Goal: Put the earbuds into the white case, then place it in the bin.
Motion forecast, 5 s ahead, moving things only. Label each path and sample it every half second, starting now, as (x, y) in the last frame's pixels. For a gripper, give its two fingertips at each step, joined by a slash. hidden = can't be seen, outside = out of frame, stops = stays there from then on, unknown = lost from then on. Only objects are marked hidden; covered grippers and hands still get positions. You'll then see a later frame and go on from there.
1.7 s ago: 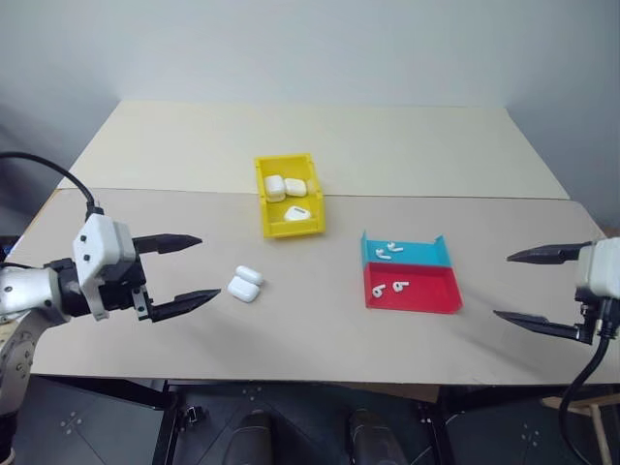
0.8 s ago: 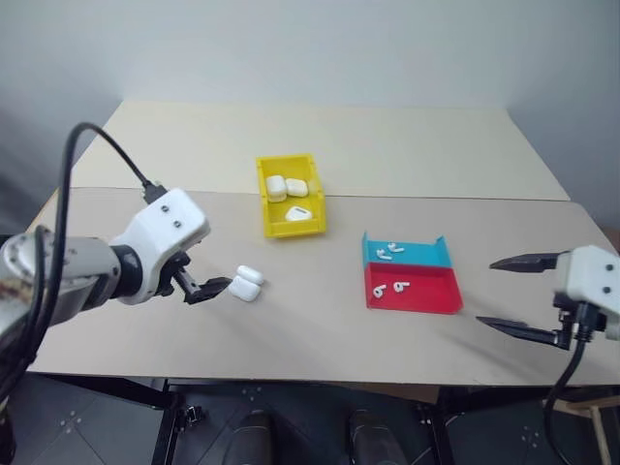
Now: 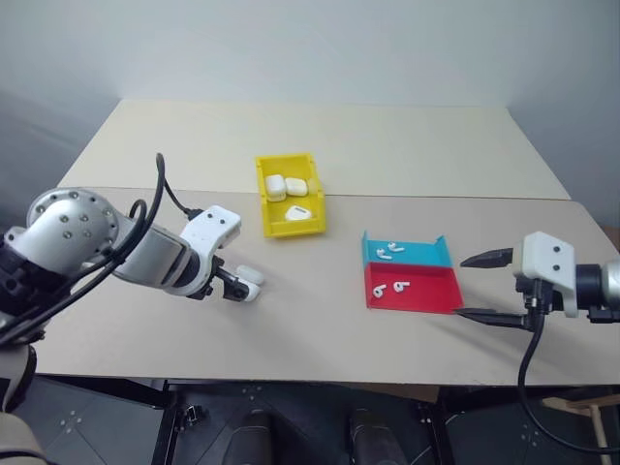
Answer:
white earbud charging case: (246, 284) (246, 284) (246, 284) (246, 282) (249, 274) (249, 268) stops
left gripper: (222, 268)/(244, 293) (224, 274)/(248, 294) (226, 279)/(252, 296) (229, 282)/(253, 296) (236, 286)/(247, 293) (203, 278)/(207, 283) (206, 253)/(208, 256) (215, 244)/(215, 247) (233, 237)/(219, 258) (244, 249)/(221, 270) (253, 250)/(225, 270)
right gripper: (460, 264)/(452, 310) (456, 270)/(443, 315) (453, 276)/(435, 320) (450, 280)/(429, 322) (450, 279)/(429, 321) (452, 277)/(431, 319) (450, 275)/(429, 319) (449, 276)/(429, 318) (446, 278)/(425, 322) (436, 284)/(417, 329) (442, 277)/(427, 324)

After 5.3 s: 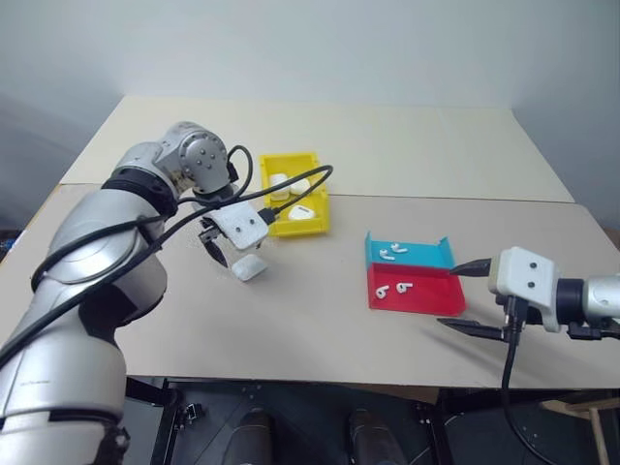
white earbud charging case: (248, 267) (248, 267) (248, 267) (248, 267) (248, 267) (253, 263) (274, 247) (294, 243) (312, 274) (319, 296) (318, 296)
left gripper: (259, 248)/(228, 268) (263, 251)/(226, 272) (263, 256)/(226, 277) (265, 258)/(232, 278) (265, 258)/(233, 277) (265, 256)/(242, 273) (285, 241)/(269, 265) (304, 230)/(313, 272) (318, 260)/(329, 299) (325, 282)/(336, 322) (324, 282)/(335, 322)
right gripper: (449, 271)/(436, 319) (448, 282)/(437, 328) (450, 284)/(438, 329) (451, 285)/(437, 329) (455, 286)/(440, 332) (457, 286)/(443, 331) (455, 280)/(444, 324) (447, 272)/(449, 309) (415, 265)/(417, 294) (397, 270)/(400, 291) (394, 274)/(399, 292)

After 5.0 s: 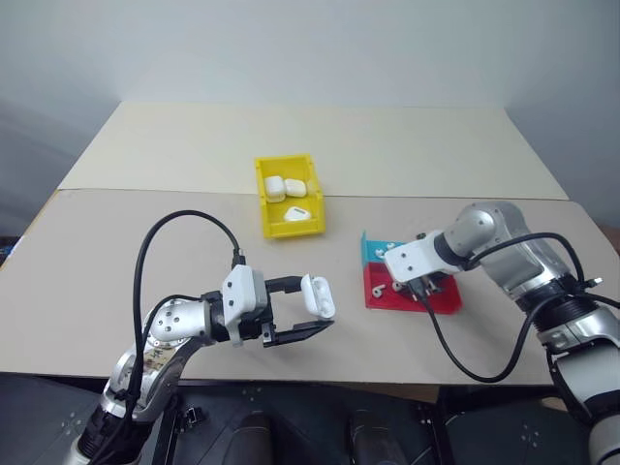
white earbud charging case: (318, 296) (319, 298) (321, 299) (328, 295) (340, 289) (344, 285) (343, 284) (343, 285) (330, 289) (311, 295) (303, 296)
white earbud: (401, 286) (400, 285) (398, 284) (403, 242) (407, 201) (380, 233) (355, 265) (351, 268) (337, 274) (317, 282) (309, 286)
left gripper: (324, 282)/(335, 322) (325, 284)/(336, 323) (326, 286)/(336, 325) (335, 280)/(344, 323) (347, 271)/(357, 323) (351, 266)/(359, 320) (350, 265)/(358, 318) (350, 266)/(358, 319) (337, 271)/(346, 321) (318, 279)/(327, 325) (310, 281)/(320, 325)
right gripper: (394, 274)/(399, 292) (395, 277)/(399, 290) (395, 279)/(398, 288) (403, 237)/(401, 249) (410, 193)/(400, 211) (380, 223)/(370, 246) (356, 255)/(349, 276) (351, 258)/(344, 279) (365, 242)/(359, 264) (387, 219)/(382, 244) (392, 208)/(391, 233)

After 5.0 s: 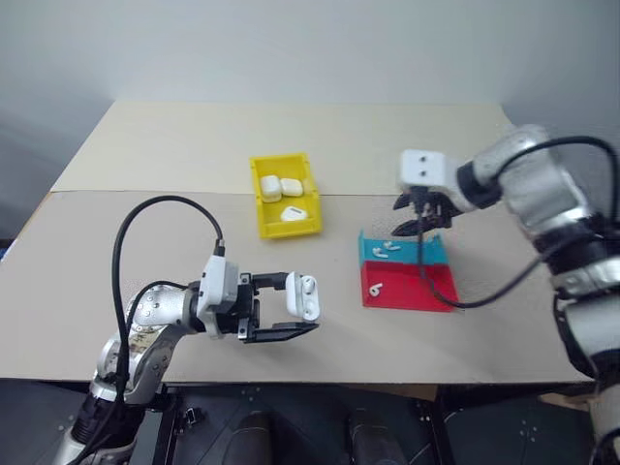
white earbud charging case: (303, 296) (306, 300) (309, 303) (309, 303) (309, 303) (311, 303) (315, 297) (328, 280) (341, 268) stops
white earbud: (309, 286) (311, 290) (314, 292) (314, 292) (314, 292) (316, 292) (320, 286) (335, 268) (348, 257) stops
white earbud: (390, 246) (390, 246) (390, 246) hidden hidden hidden hidden (410, 181) (404, 215) (358, 263) (352, 273)
left gripper: (310, 281)/(320, 325) (313, 286)/(323, 328) (316, 289)/(326, 331) (316, 288)/(326, 331) (316, 288)/(326, 331) (318, 289)/(328, 331) (322, 282)/(332, 326) (335, 263)/(346, 311) (347, 253)/(358, 302) stops
right gripper: (392, 208)/(391, 233) (386, 230)/(387, 248) (383, 239)/(384, 257) (383, 240)/(385, 254) (384, 240)/(385, 252) (385, 241)/(386, 250) (389, 215)/(388, 223) (412, 173)/(404, 188) (408, 203)/(398, 224) (362, 253)/(354, 273) (354, 263)/(347, 282)

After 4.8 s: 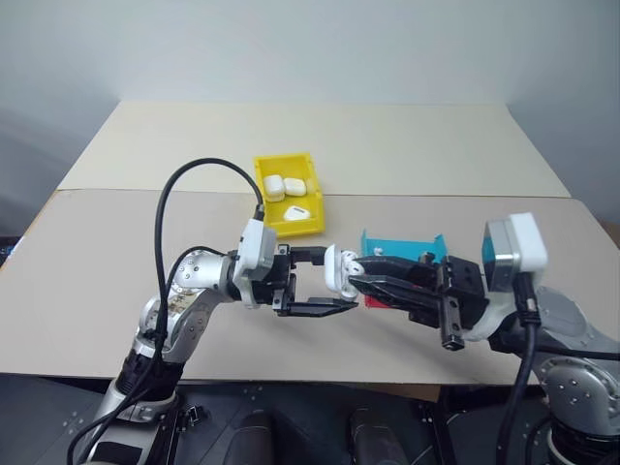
white earbud charging case: (342, 271) (344, 271) (342, 271) (344, 270) (353, 268) (357, 273) (360, 271) (322, 193) hidden hidden (282, 206)
left gripper: (349, 256)/(358, 304) (351, 256)/(360, 304) (349, 256)/(358, 304) (350, 254)/(358, 301) (357, 250)/(365, 296) (362, 254)/(367, 299) (365, 252)/(367, 295) (316, 183)/(334, 208) (278, 152)/(315, 162) (247, 184)/(283, 204) (199, 224)/(227, 266)
right gripper: (356, 261)/(348, 279) (353, 267)/(346, 286) (346, 266)/(339, 306) (381, 237)/(378, 278) (331, 254)/(332, 258) (330, 266)/(331, 270) (342, 252)/(343, 256) (371, 217)/(372, 220) (393, 202)/(394, 205) (437, 222)/(438, 225) (504, 255)/(504, 259)

